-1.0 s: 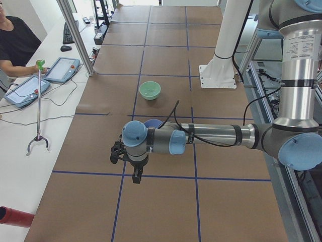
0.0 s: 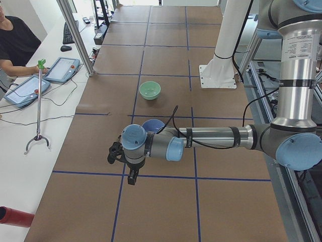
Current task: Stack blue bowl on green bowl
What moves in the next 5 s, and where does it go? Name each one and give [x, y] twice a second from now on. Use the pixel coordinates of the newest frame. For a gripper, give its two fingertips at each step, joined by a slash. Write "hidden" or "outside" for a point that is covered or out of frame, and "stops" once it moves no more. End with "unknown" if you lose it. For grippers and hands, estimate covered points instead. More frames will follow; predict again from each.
blue bowl: [153, 131] hidden [153, 131] [153, 131] [153, 131] [152, 127] [151, 123] [144, 109] [143, 100] [145, 92] [147, 85]
robot's left gripper: [134, 180]/[139, 162] [137, 152]/[141, 137] [144, 146]/[146, 132] [150, 149]/[151, 136] [151, 147]/[152, 139] [154, 139]/[154, 138] [151, 135]/[151, 135] [142, 121]/[142, 121] [143, 99]/[143, 98] [149, 85]/[149, 85] [149, 90]/[149, 90]

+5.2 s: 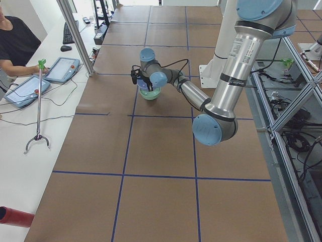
blue bowl: [148, 82] [149, 86] [150, 88] stops
robot's left gripper: [150, 91]/[150, 91] [151, 92]/[151, 91] [152, 94]/[151, 88] [147, 91]/[147, 80] [124, 100]/[129, 88] [119, 133]/[126, 119] [130, 167]/[136, 151] [135, 179]/[140, 161] stops

